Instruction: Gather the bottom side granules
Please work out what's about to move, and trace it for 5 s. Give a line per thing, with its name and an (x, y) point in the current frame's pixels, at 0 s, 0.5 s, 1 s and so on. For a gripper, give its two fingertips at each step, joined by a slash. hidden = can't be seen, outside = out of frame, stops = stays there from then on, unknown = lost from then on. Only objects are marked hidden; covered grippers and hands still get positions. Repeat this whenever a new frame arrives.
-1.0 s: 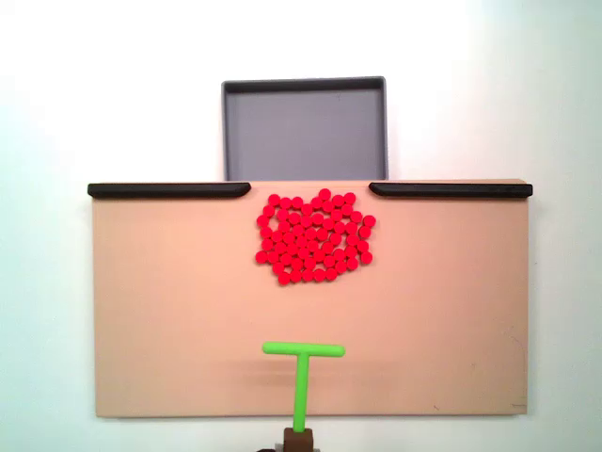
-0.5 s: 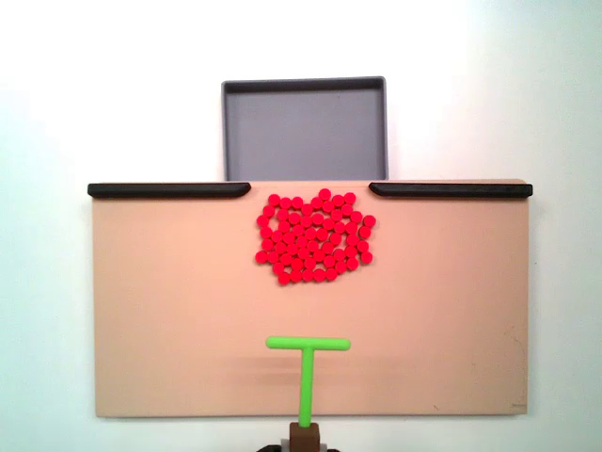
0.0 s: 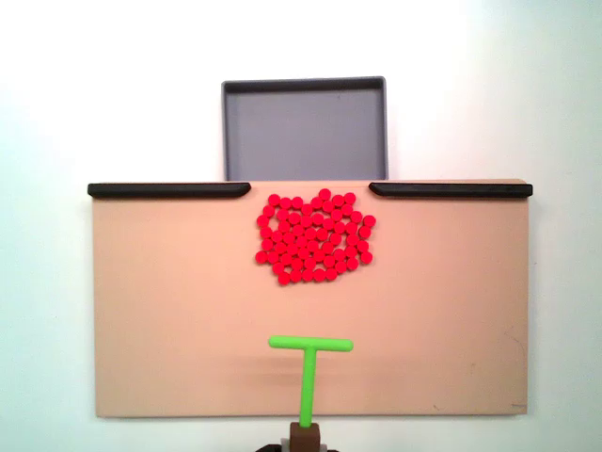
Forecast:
green T-shaped pusher with brown handle: (308, 402) (306, 403) (305, 394) (306, 395) (311, 381) (315, 368) (318, 354) (320, 335) (322, 319) (319, 319) (315, 323)
red granule: (325, 194) (325, 194) (325, 194) (325, 194) (325, 194) (325, 194) (325, 194) (325, 193) (326, 189) (323, 160) (319, 125)
black robot gripper: (284, 445)/(325, 447) (283, 445)/(324, 447) (282, 436)/(322, 438) (287, 433)/(325, 434) (295, 414)/(330, 414) (300, 399)/(333, 399) (303, 384)/(335, 384) (305, 365)/(337, 366) (306, 348)/(338, 349) (302, 349)/(335, 350) (297, 354)/(331, 356)

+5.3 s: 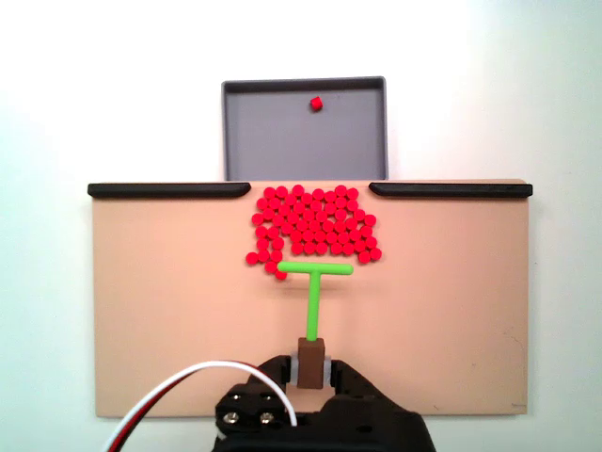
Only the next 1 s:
green T-shaped pusher with brown handle: (313, 325) (310, 368) (304, 384)
black robot gripper: (293, 357)/(329, 360) (289, 405)/(328, 408) (282, 422)/(322, 425)

